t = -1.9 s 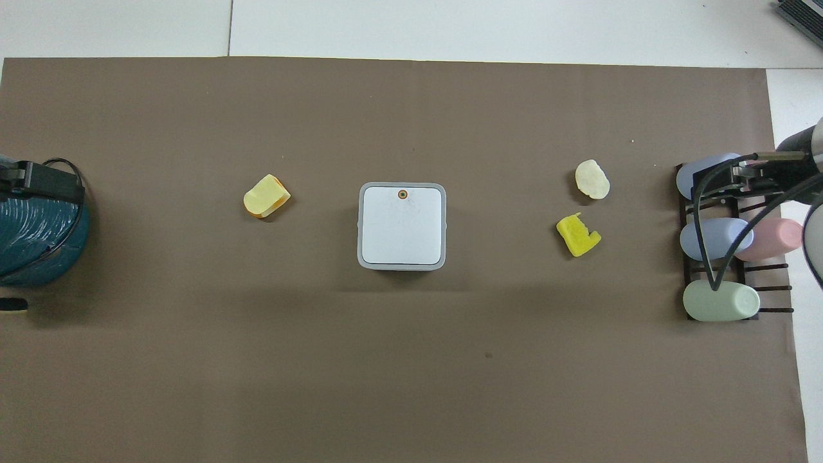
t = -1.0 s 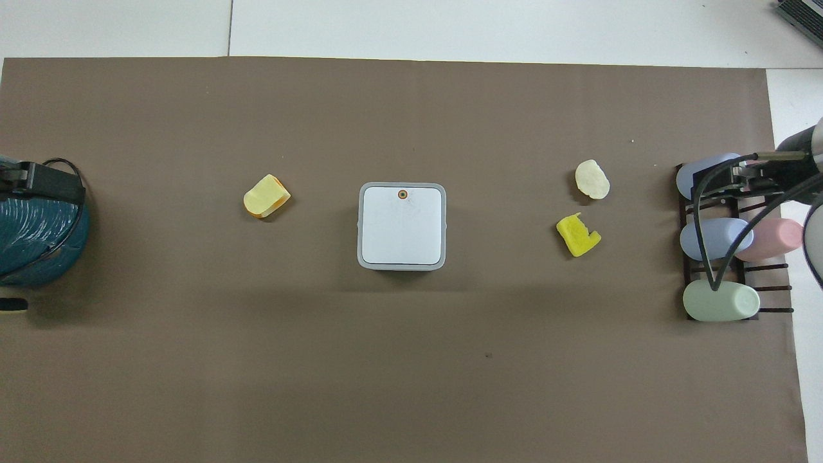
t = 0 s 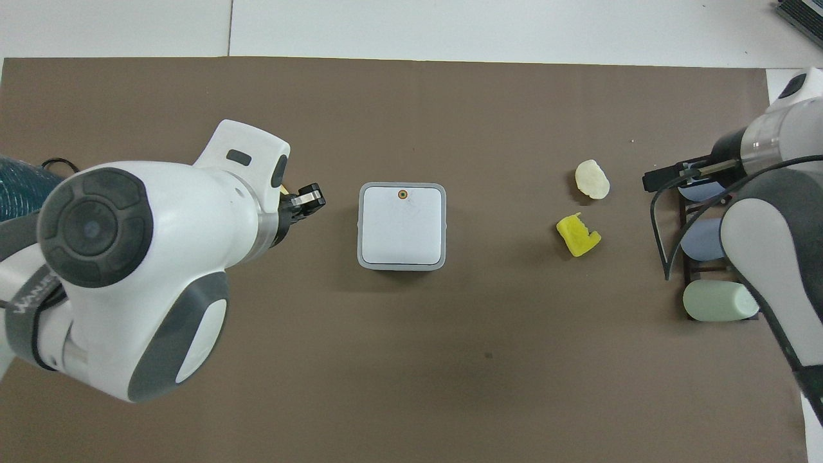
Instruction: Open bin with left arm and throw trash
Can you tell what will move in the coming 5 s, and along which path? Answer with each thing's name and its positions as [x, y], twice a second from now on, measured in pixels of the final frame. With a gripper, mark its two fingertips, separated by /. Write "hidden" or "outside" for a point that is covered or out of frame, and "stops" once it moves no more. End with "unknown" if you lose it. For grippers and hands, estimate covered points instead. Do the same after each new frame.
white bin lid: [403, 225] [403, 225] [403, 225] [403, 225] [403, 226] [403, 251] stops
cream scrap: [592, 179] [592, 179] [592, 179] [593, 177] [592, 174] [572, 159] [478, 161] [411, 191] [401, 207] [396, 213] [396, 213]
robot's left gripper: [298, 209]/[291, 212] [365, 185]/[360, 188] [389, 189]/[385, 192] [401, 202]/[396, 205] [386, 201]/[379, 205] [319, 177]/[309, 183] [279, 165]/[249, 178] [268, 168]/[218, 178] [276, 177]/[229, 178] [280, 176]/[235, 175] [283, 186]/[239, 183]
robot's right gripper: [705, 171]/[650, 183] [647, 147]/[604, 165] [620, 157]/[585, 180] [607, 166]/[577, 186] [592, 172]/[583, 177] [577, 149]/[572, 149] [478, 147]/[473, 144] [407, 179]/[402, 176] [415, 201]/[386, 182] [418, 205]/[377, 179] [518, 161]/[472, 141]

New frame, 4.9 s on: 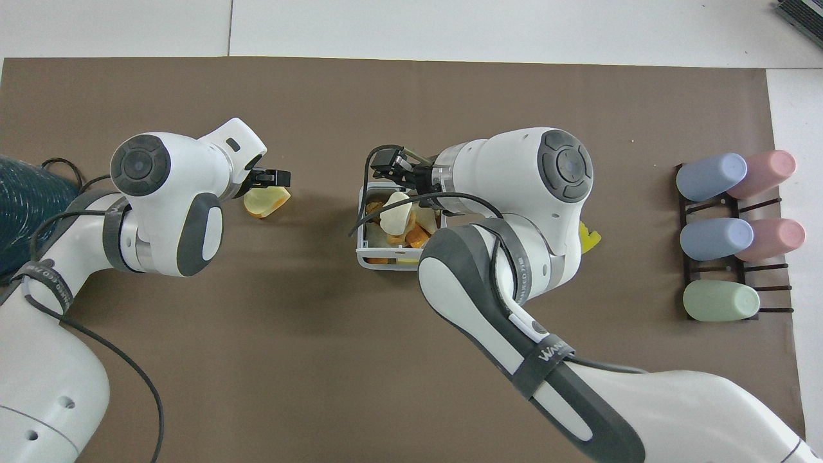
pale yellow and orange scrap: [266, 197] [266, 197] [266, 197] [267, 198] [252, 194] [227, 190] [180, 204] [168, 209] [218, 204] [320, 195] [354, 195]
bright yellow scrap: [577, 235] [577, 235] [577, 235] [581, 233] [555, 206] [497, 185] [406, 210] [385, 207] [379, 202] stops
robot's left gripper: [283, 183]/[238, 180] [285, 196]/[242, 191] [281, 196]/[252, 193] [271, 195]/[264, 194] [254, 192]/[248, 192] [205, 188]/[198, 188] [179, 198]/[172, 198] [170, 201]/[163, 201] [221, 188]/[214, 189] [329, 181]/[323, 183] [378, 190]/[372, 192]
robot's right gripper: [494, 167]/[449, 145] [604, 187]/[561, 193] [602, 226]/[562, 237] [584, 229]/[574, 231] [549, 194]/[548, 194] [441, 180]/[441, 179] [411, 211]/[397, 198] [426, 213]/[391, 180] [524, 165]/[477, 145] [646, 161]/[587, 149] [720, 183]/[651, 169]

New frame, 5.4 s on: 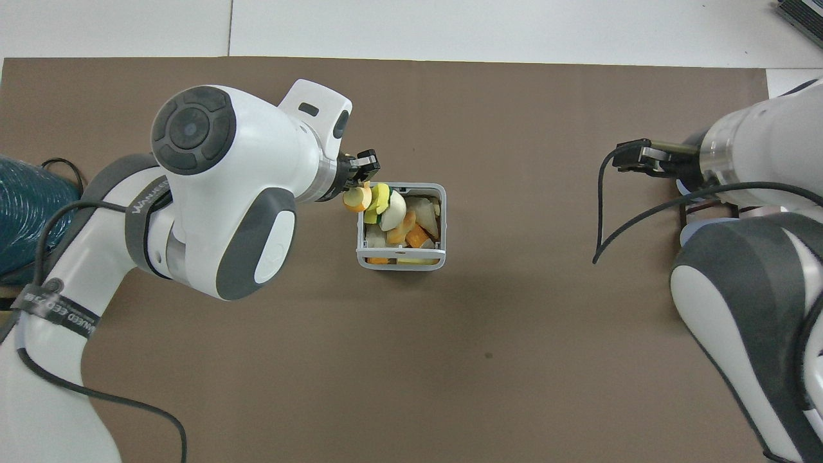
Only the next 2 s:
pale yellow and orange scrap: [359, 195] [408, 227] [413, 226] [419, 228] [423, 230]
robot's left gripper: [397, 206]/[391, 208] [408, 219]/[402, 221] [416, 212]/[381, 224] [400, 198]/[351, 216] [325, 186]/[270, 203]
robot's right gripper: [761, 189]/[688, 180] [797, 205]/[727, 192] [800, 211]/[731, 198] stops

